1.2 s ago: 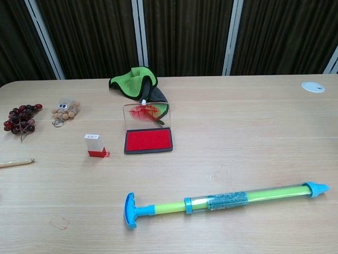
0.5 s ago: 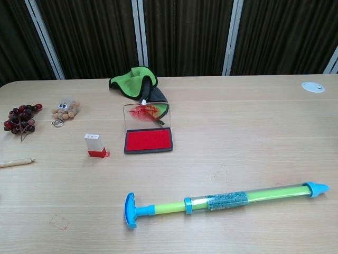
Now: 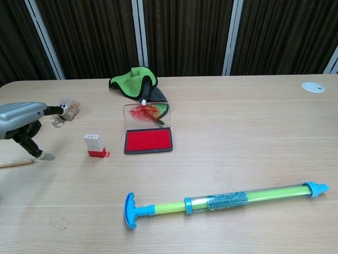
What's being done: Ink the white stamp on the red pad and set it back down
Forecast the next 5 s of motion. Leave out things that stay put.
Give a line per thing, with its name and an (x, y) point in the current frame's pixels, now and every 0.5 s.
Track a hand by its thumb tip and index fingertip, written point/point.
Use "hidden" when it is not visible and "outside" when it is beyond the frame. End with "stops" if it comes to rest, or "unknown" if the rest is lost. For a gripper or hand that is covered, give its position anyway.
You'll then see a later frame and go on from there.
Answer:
white stamp with red base: (95, 146) (95, 146) (95, 146) (95, 146) (95, 146) (96, 144) (109, 129) (132, 130) (138, 135) (139, 135) (127, 131)
left robot hand: (54, 158)/(71, 120) (79, 144)/(89, 122) (89, 142)/(97, 128) (94, 144)/(99, 132) (96, 146)/(100, 136) (97, 142)/(98, 134) (110, 125)/(109, 119) (133, 125)/(132, 119) (141, 131)/(139, 124) (142, 131)/(140, 124) (129, 127)/(128, 120)

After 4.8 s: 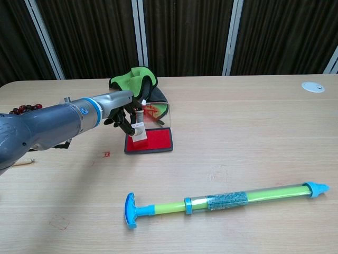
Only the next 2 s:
white stamp with red base: (139, 134) (109, 126) (95, 138) (98, 142) (99, 142)
left robot hand: (142, 131)/(139, 124) (111, 122)/(110, 115) (97, 134)/(96, 128) (99, 141)/(108, 123) (85, 118)/(97, 86)

